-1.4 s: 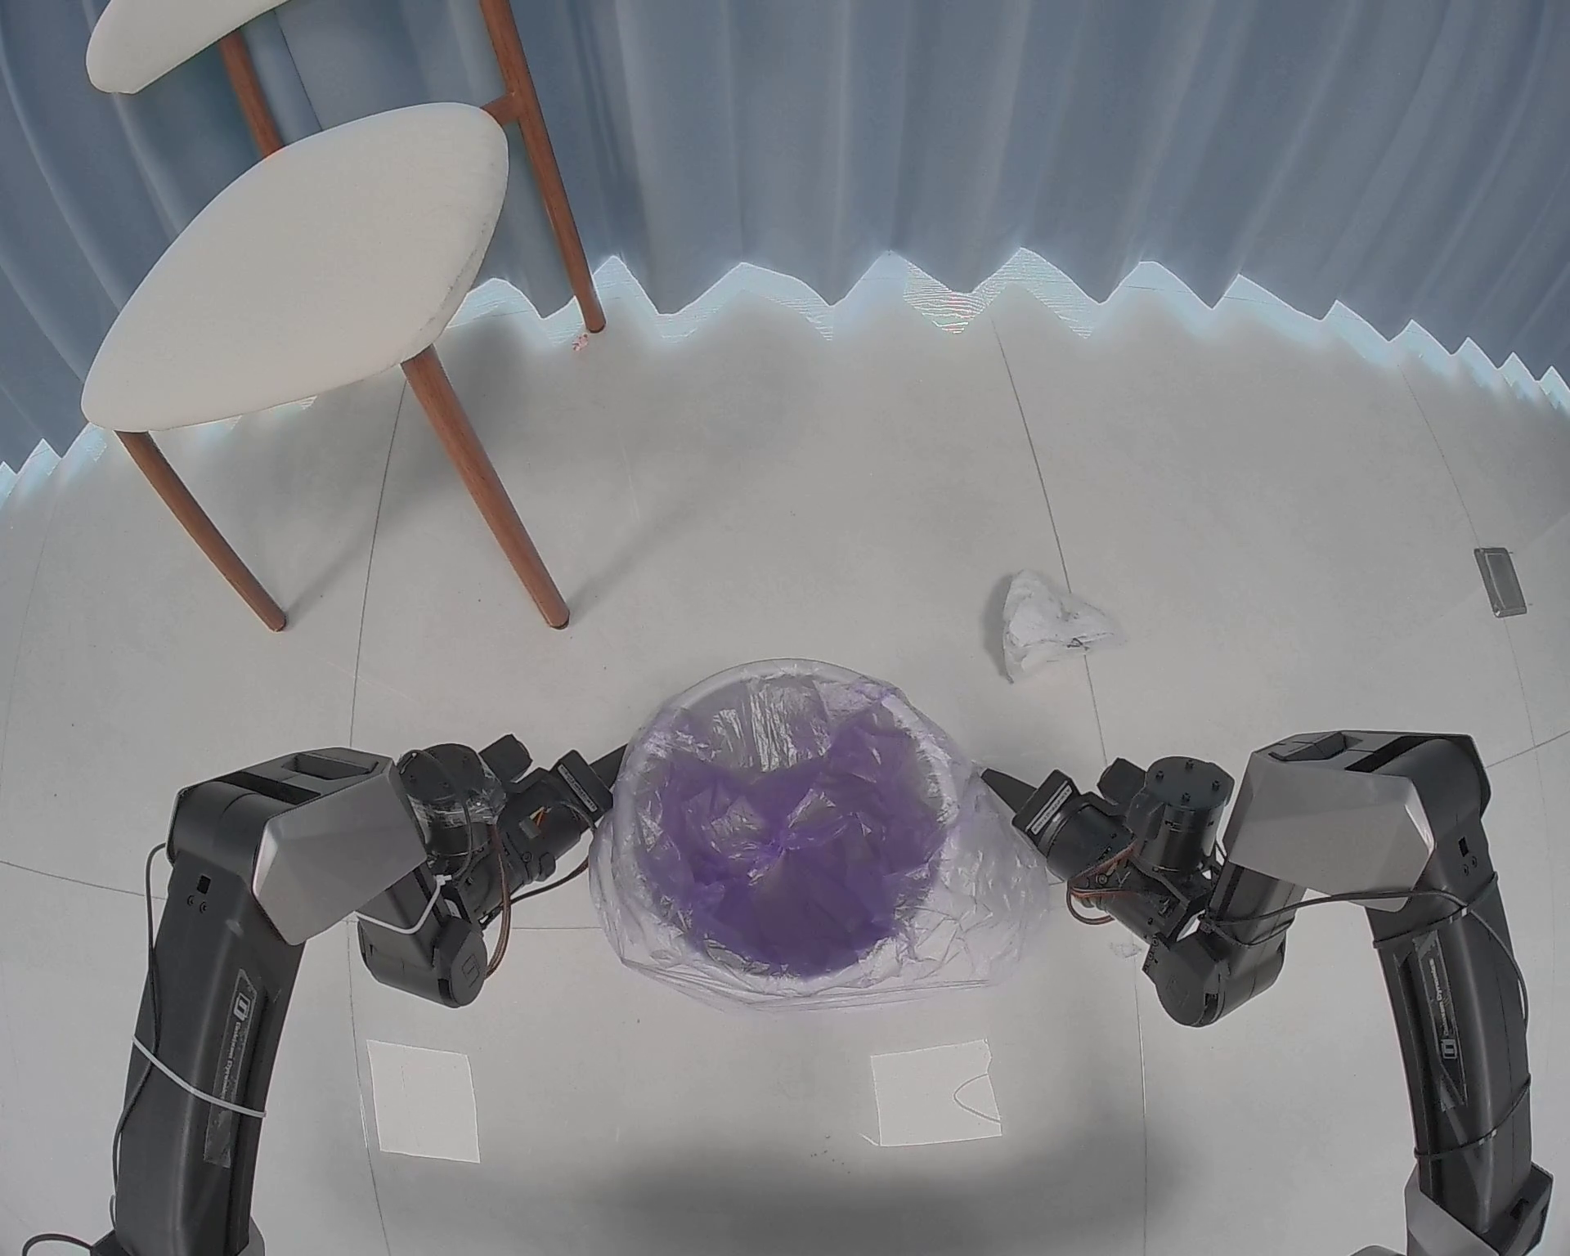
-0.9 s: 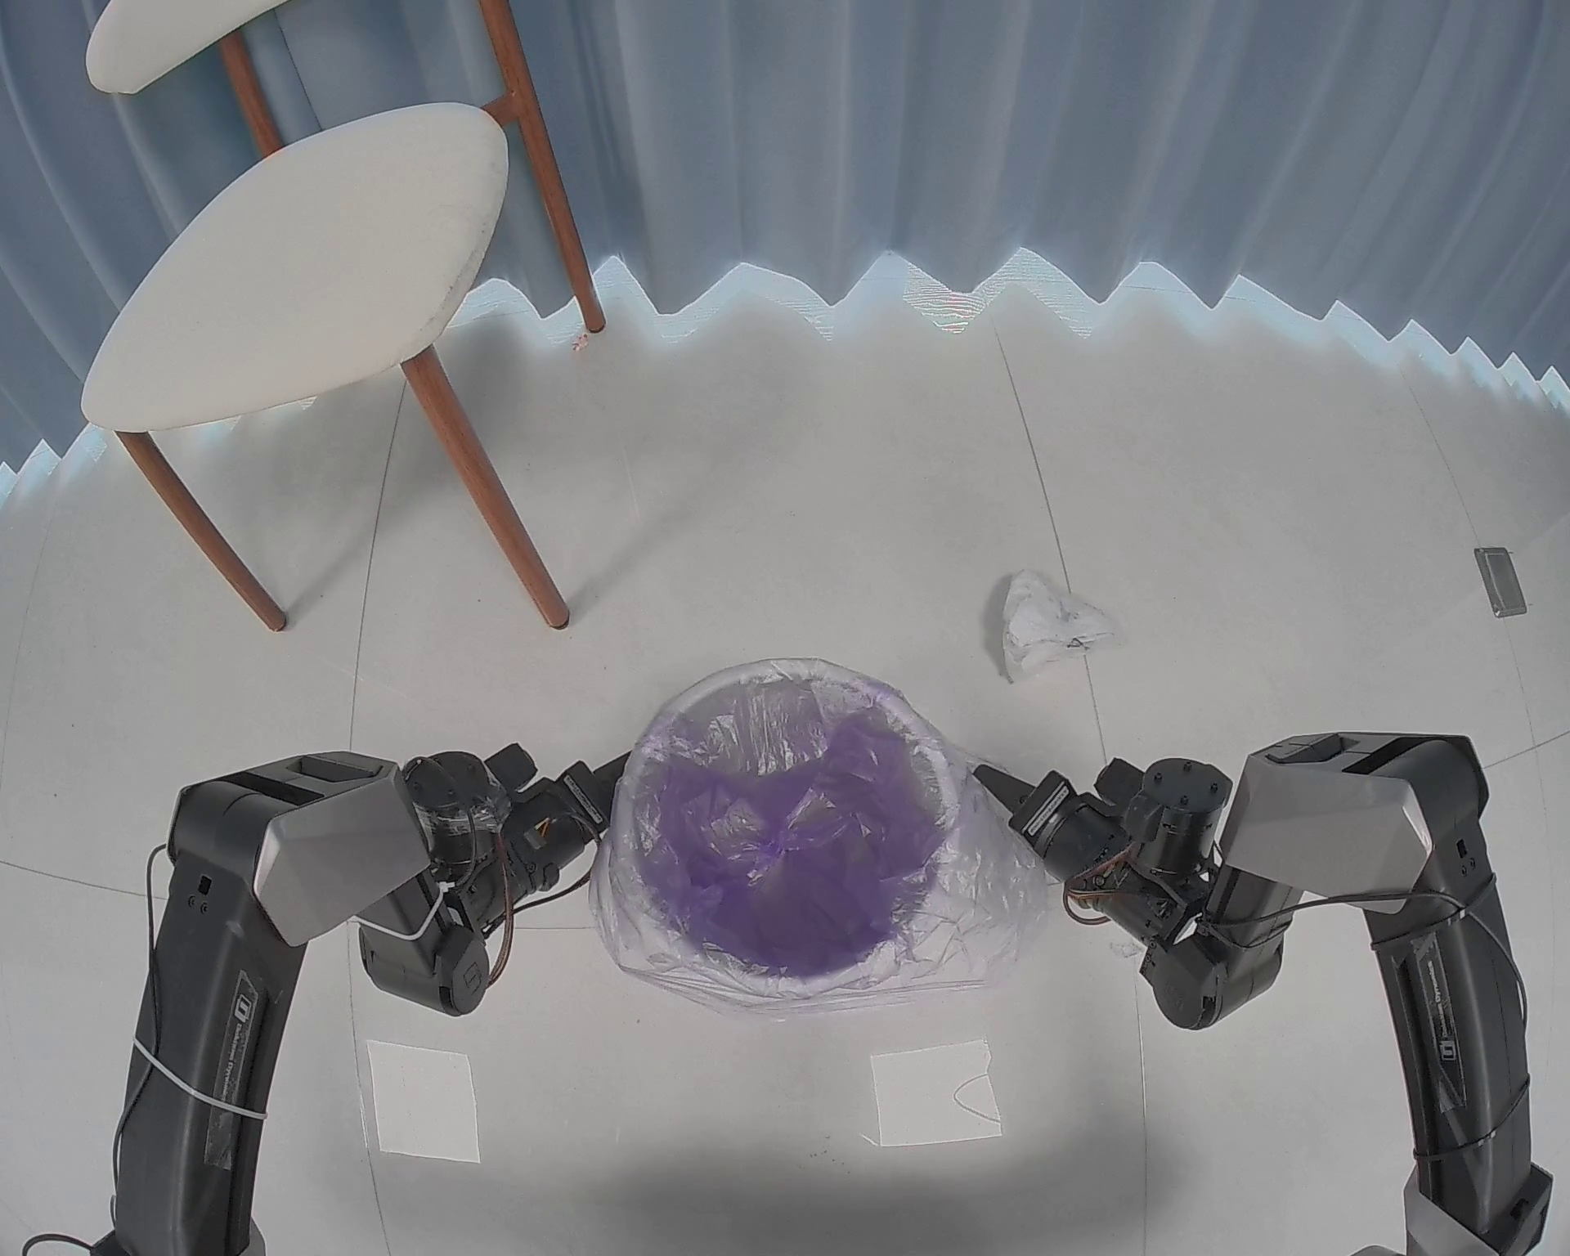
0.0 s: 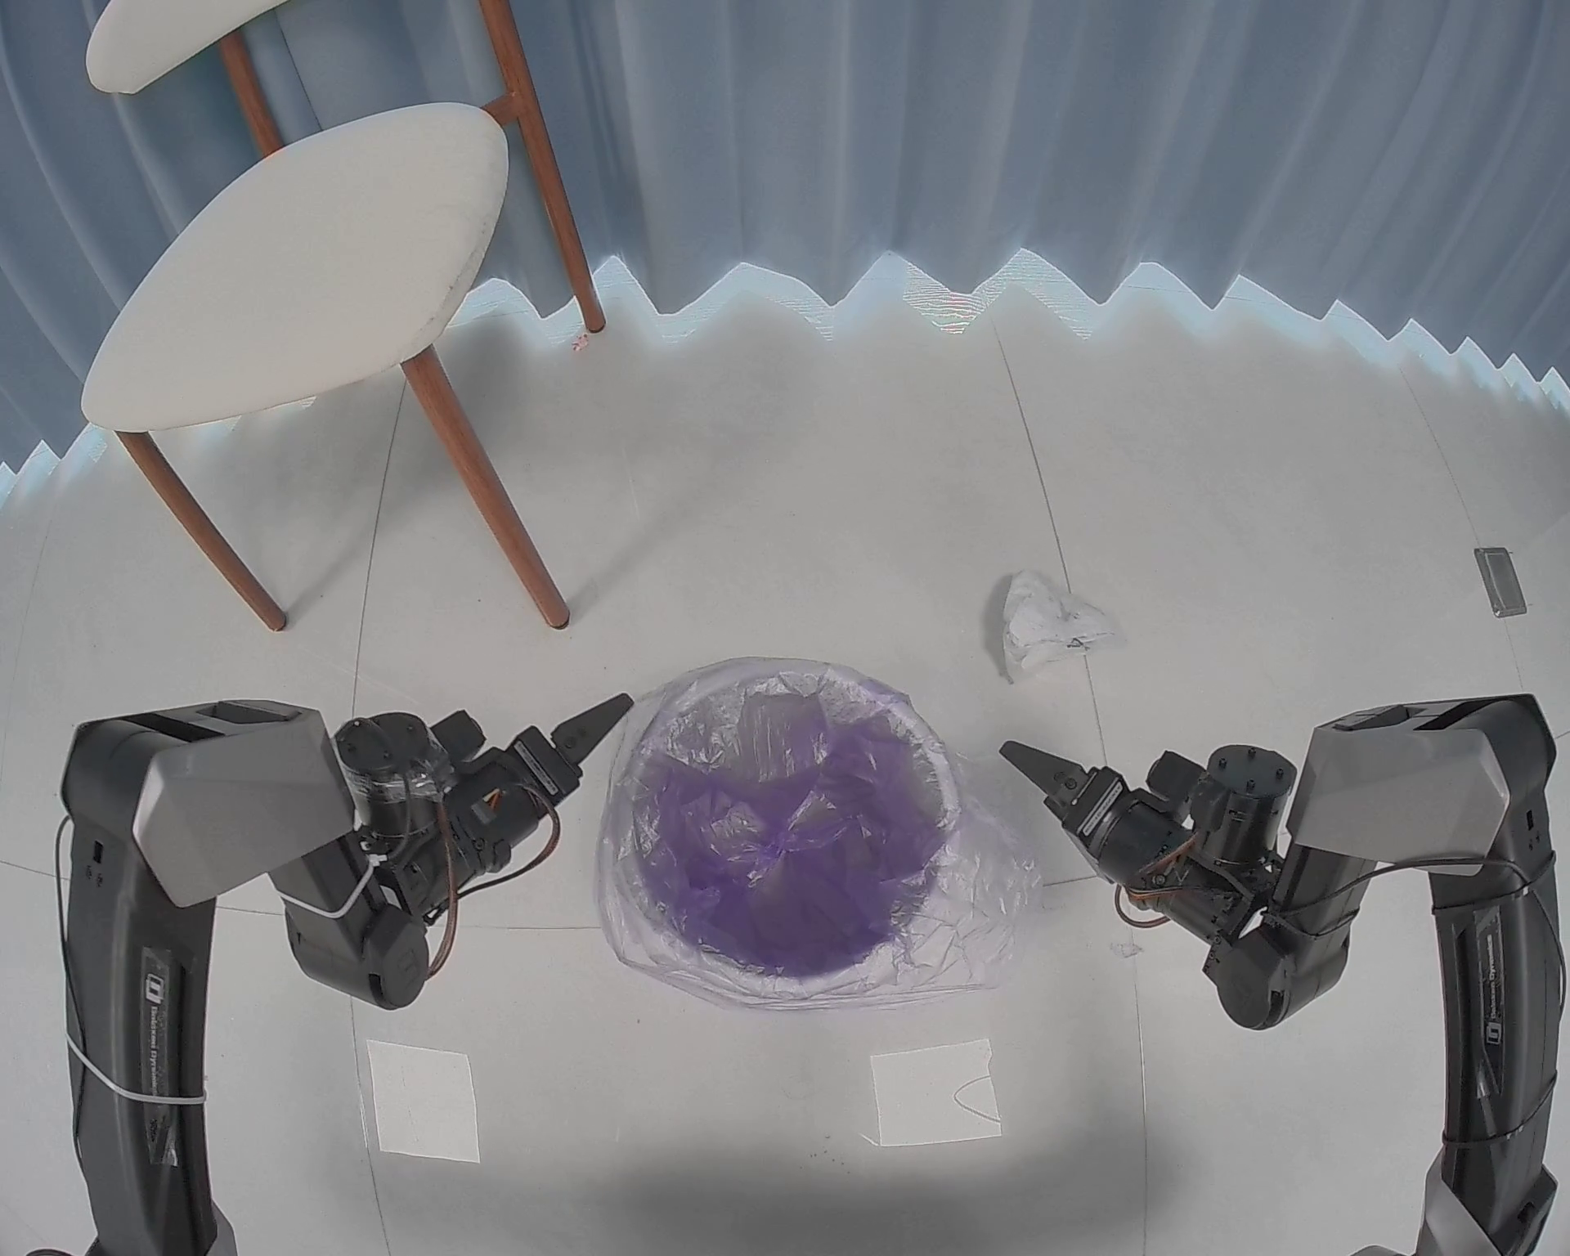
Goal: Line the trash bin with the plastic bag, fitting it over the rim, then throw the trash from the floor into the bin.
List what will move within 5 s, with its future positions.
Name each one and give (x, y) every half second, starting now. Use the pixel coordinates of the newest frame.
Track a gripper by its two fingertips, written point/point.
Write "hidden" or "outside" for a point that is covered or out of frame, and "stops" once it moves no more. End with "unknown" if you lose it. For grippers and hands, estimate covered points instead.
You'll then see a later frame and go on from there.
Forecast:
robot's left gripper: (576, 755)/(625, 705) (505, 784)/(567, 741) (503, 823)/(577, 796) (539, 871)/(616, 849) (564, 874)/(642, 853) (517, 904)/(590, 877) (554, 879)/(625, 854) (567, 895)/(637, 868) (549, 859)/(619, 832) (494, 737)/(568, 702) (491, 626)/(589, 620)
robot's right gripper: (1009, 758)/(1051, 809) (1046, 768)/(1083, 821) (1051, 792)/(1092, 836) (1044, 802)/(1087, 843) (1038, 803)/(1082, 843) (1035, 804)/(1079, 843) (1036, 802)/(1080, 842) (1035, 802)/(1079, 842) (1034, 804)/(1078, 843) (1029, 797)/(1065, 848) (1027, 795)/(1047, 858)

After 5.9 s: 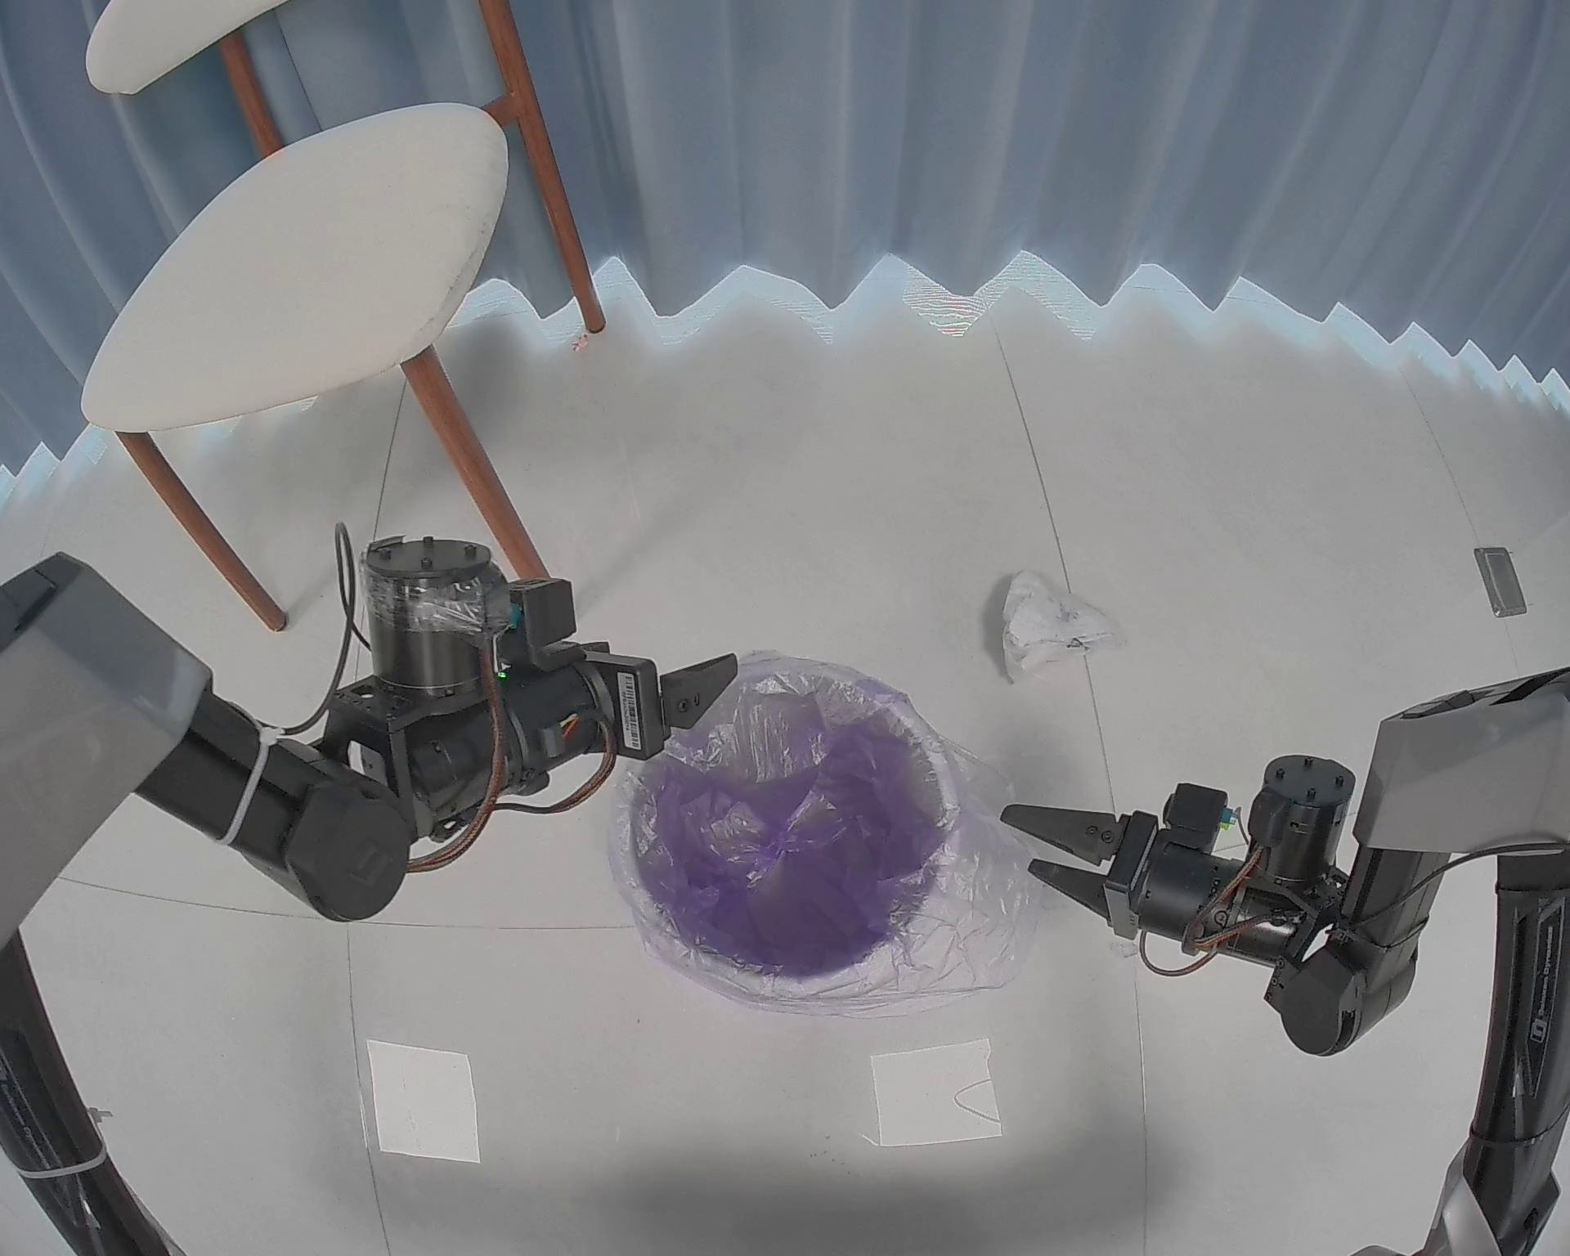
round trash bin: (788, 827) (788, 827) (789, 825) (786, 813) (764, 769) (725, 725) (707, 719) (689, 714) stops
purple plastic bag: (812, 836) (812, 836) (813, 834) (812, 823) (795, 780) (762, 737) (745, 732) (729, 726) stops
robot's left gripper: (608, 651)/(727, 666) (572, 715)/(697, 728) (583, 756)/(706, 771) (631, 768)/(647, 770) (619, 755)/(635, 753) (577, 739)/(590, 732) (534, 724)/(623, 671) (478, 785)/(587, 740) (450, 593)/(571, 548) (481, 305)/(599, 218) (495, 348)/(567, 214)
robot's right gripper: (1010, 824)/(1037, 876) (1007, 827)/(1035, 878) (1006, 827)/(1035, 878) (1008, 827)/(1036, 877) (1011, 824)/(1040, 874) (1010, 830)/(1041, 876) (1010, 836)/(1042, 879) (1009, 837)/(1042, 879) (1002, 865)/(1040, 897) (980, 898)/(1022, 921) (981, 876)/(1016, 915)

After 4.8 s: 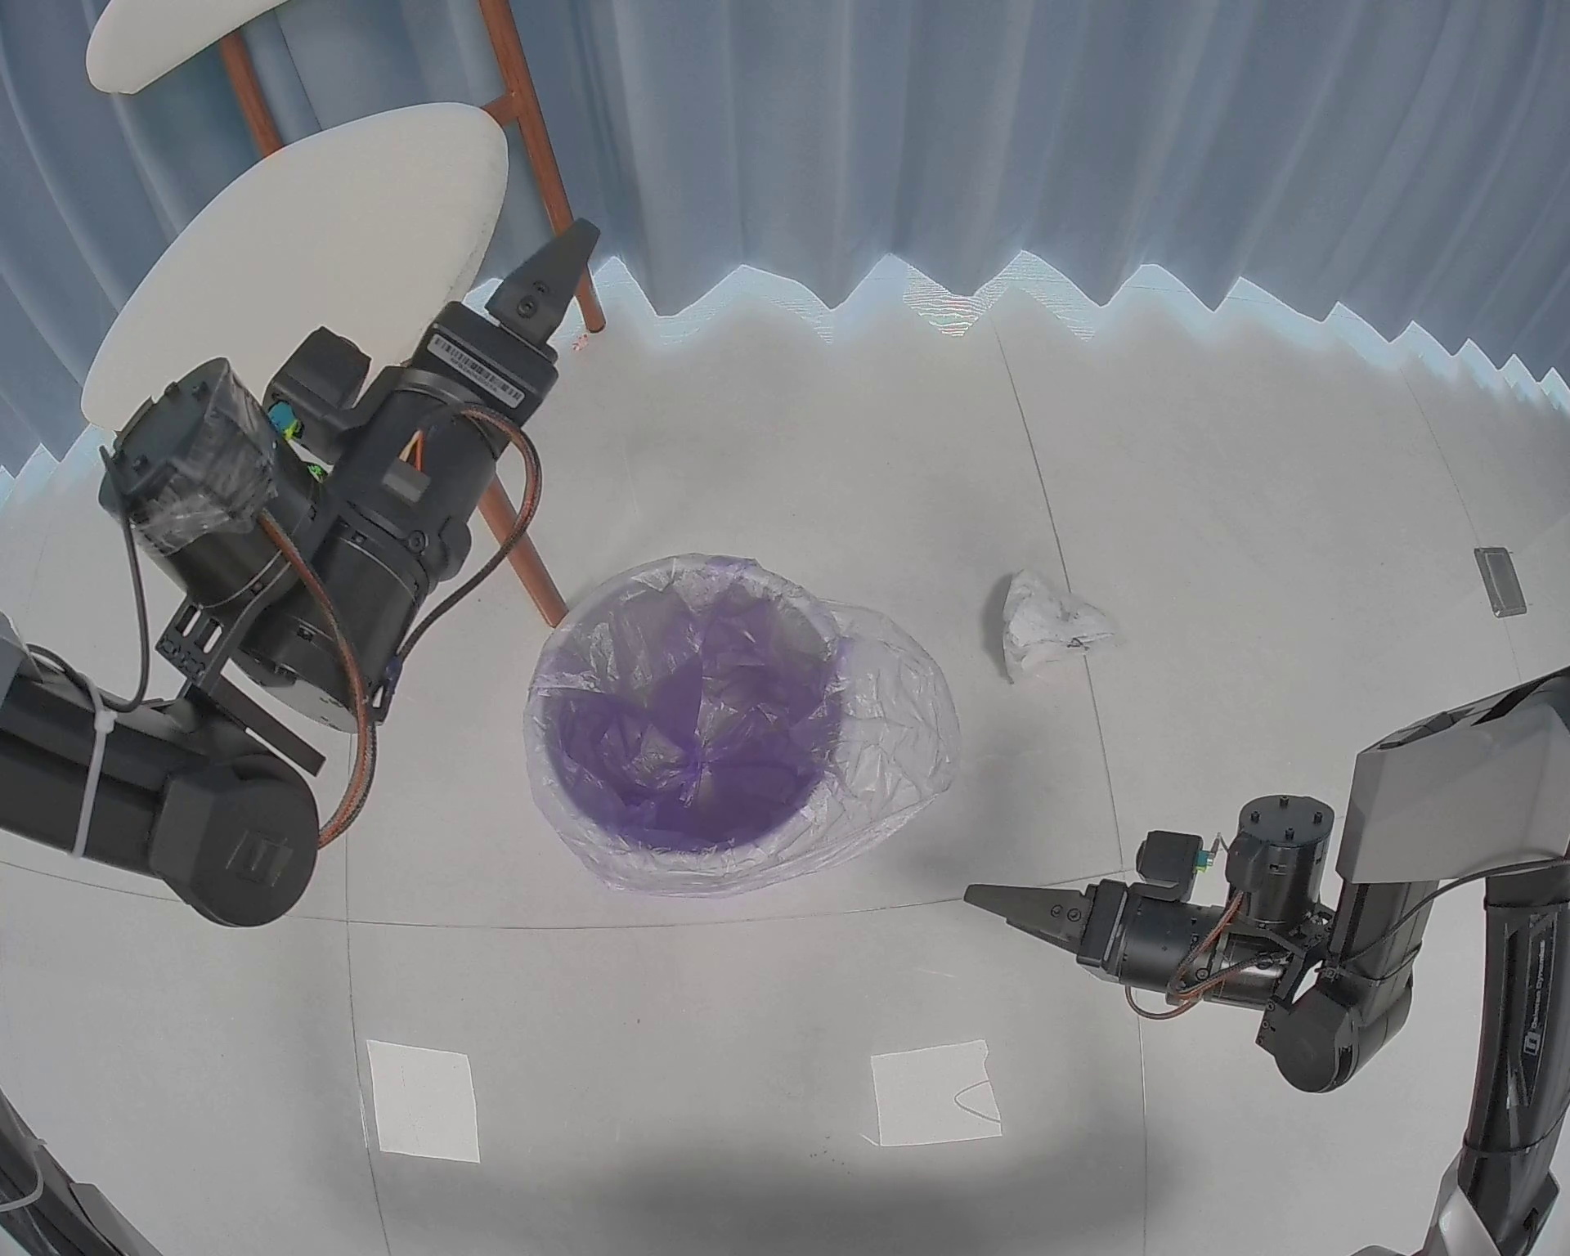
robot's left gripper: (500, 350)/(582, 235) (493, 315)/(528, 150) (389, 340)/(420, 205) (372, 349)/(404, 221) (371, 347)/(401, 219) (375, 353)/(406, 224) (377, 346)/(406, 214) (376, 339)/(402, 205) (373, 329)/(391, 192) stops
robot's right gripper: (974, 903)/(1016, 927) (987, 833)/(1015, 883) (954, 848)/(999, 871) (893, 750)/(952, 773) (838, 729)/(908, 756) (853, 781)/(934, 803) (908, 897)/(994, 906) (844, 904)/(916, 902) (786, 942)/(852, 936) (751, 898)/(820, 899) (751, 873)/(822, 890)

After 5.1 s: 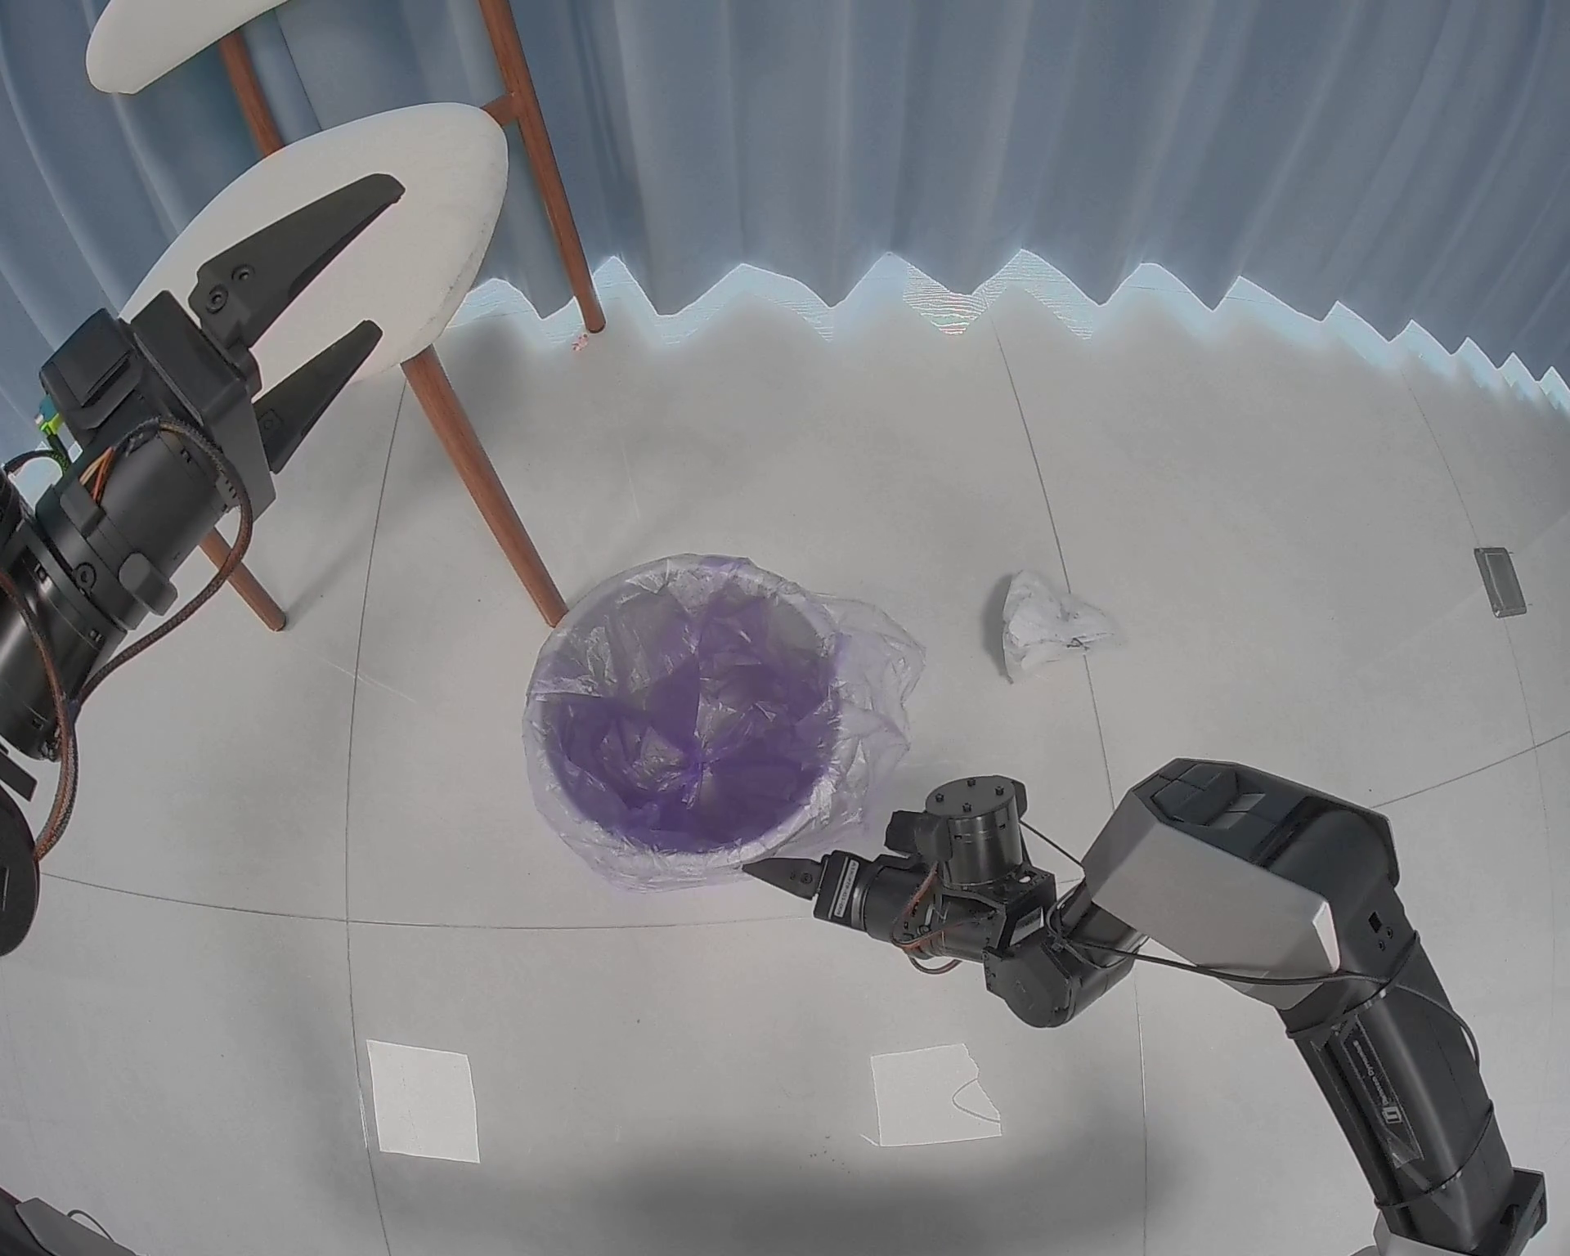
round trash bin: (689, 714) (684, 704) (682, 699) (682, 699) (682, 710) (680, 742) (620, 787) (536, 803) (492, 853) (483, 871) (483, 881)
purple plastic bag: (709, 721) (702, 704) (702, 702) (702, 702) (702, 713) (701, 743) (644, 786) (563, 800) (521, 851) (513, 869) (513, 878)
crumpled white tissue: (1052, 625) (1052, 625) (1052, 625) (1052, 625) (1052, 633) (1054, 655) (1015, 691) (952, 706) (917, 743) (907, 768) (903, 790)
robot's left gripper: (369, 328)/(387, 192) (373, 331)/(390, 196) (375, 334)/(394, 199) (378, 337)/(397, 203) (367, 354)/(393, 241) (312, 371)/(338, 272) (318, 359)/(342, 261) (309, 362)/(334, 269) (268, 381)/(290, 298) stops
robot's right gripper: (752, 870)/(823, 894) (755, 854)/(832, 898) (764, 853)/(841, 896) (813, 857)/(887, 877) (995, 781)/(1062, 796) (1050, 740)/(1116, 770) (1060, 724)/(1145, 731) (996, 722)/(1082, 725) (917, 730)/(1004, 728) (886, 732)/(971, 729) (905, 800)/(924, 799)

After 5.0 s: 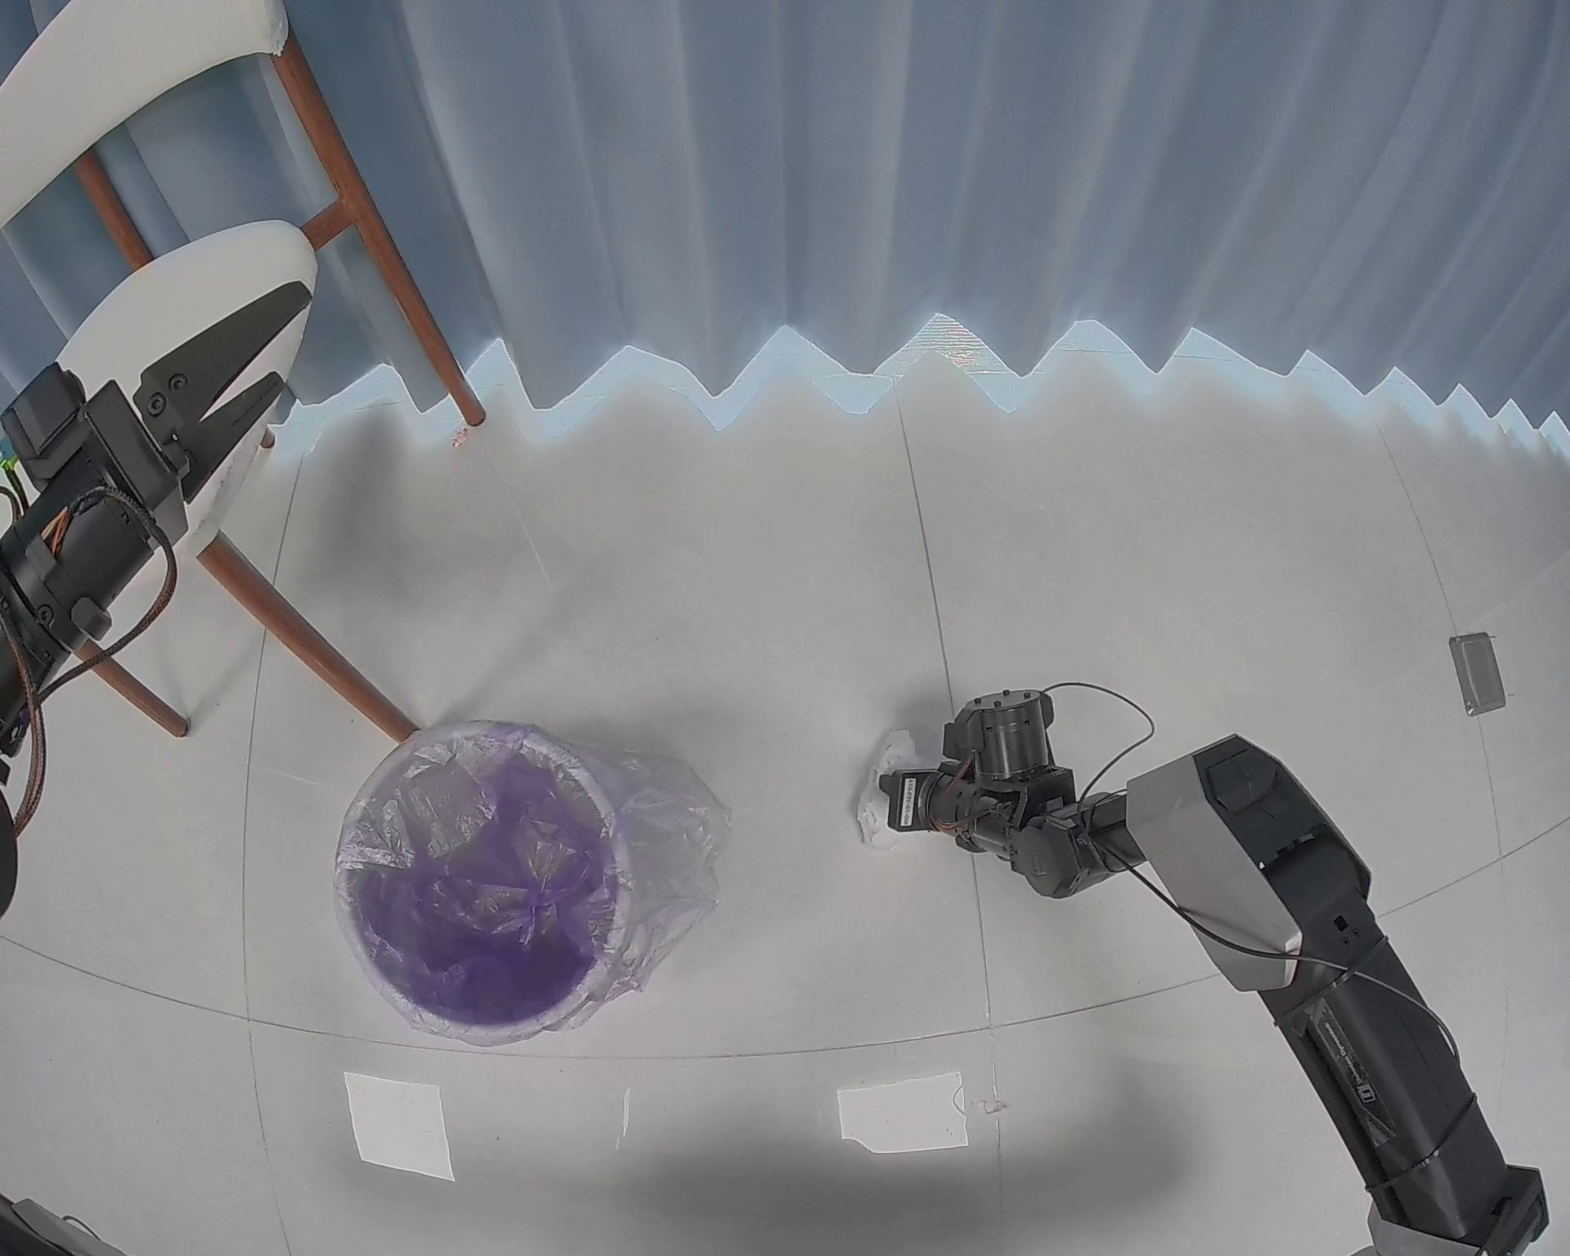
round trash bin: (483, 881) (483, 881) (500, 884) (578, 890) (706, 896) (774, 901) (797, 906) (815, 910) stops
purple plastic bag: (513, 878) (513, 878) (529, 881) (605, 886) (728, 891) (792, 896) (811, 901) (827, 903) stops
crumpled white tissue: (903, 790) (934, 742) (927, 796) (868, 891) (771, 894) (755, 874) (795, 887) (826, 894) (822, 881) stops
robot's left gripper: (274, 380)/(296, 299) (280, 375)/(302, 294) (297, 375)/(314, 293) (315, 371)/(319, 287) (327, 369)/(321, 283) (331, 363)/(322, 277) (336, 365)/(328, 281) (335, 364)/(330, 284) (335, 366)/(330, 287) (275, 395)/(275, 351) (43, 605)/outside
robot's right gripper: (905, 800)/(924, 799) (923, 725)/(941, 726) (933, 765)/(952, 764) (885, 937)/(902, 922) (710, 853)/(731, 840) (773, 875)/(793, 866) (815, 885)/(832, 877) (806, 901)/(843, 882) (782, 880)/(879, 837) (1000, 748)/(1108, 723) (1375, 737)/(1448, 727)

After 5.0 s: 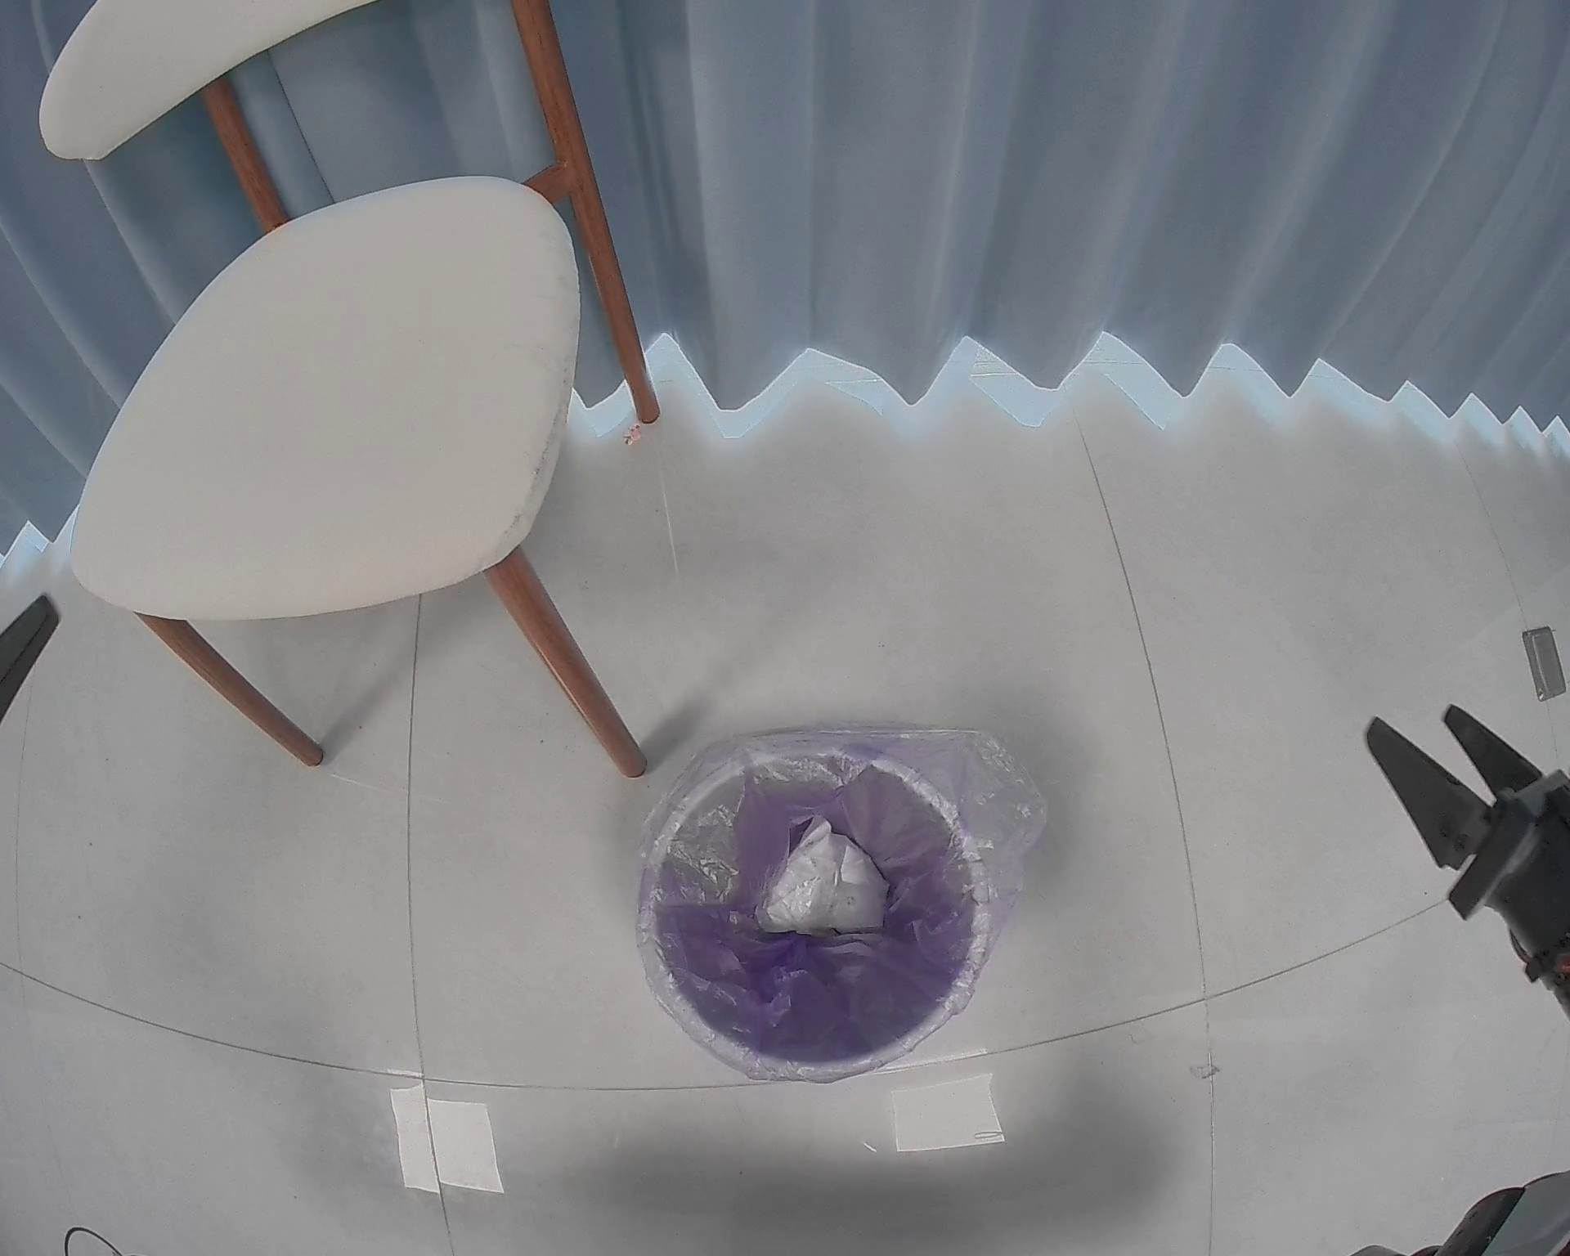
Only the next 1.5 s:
robot's left gripper: (43, 605)/outside (62, 971)/(141, 1090) (76, 1055)/(188, 1115) (75, 1057)/(183, 1113)
robot's right gripper: (1375, 737)/(1448, 727) (1502, 950)/outside (1459, 1057)/(1545, 996) (1482, 1046)/(1564, 996)

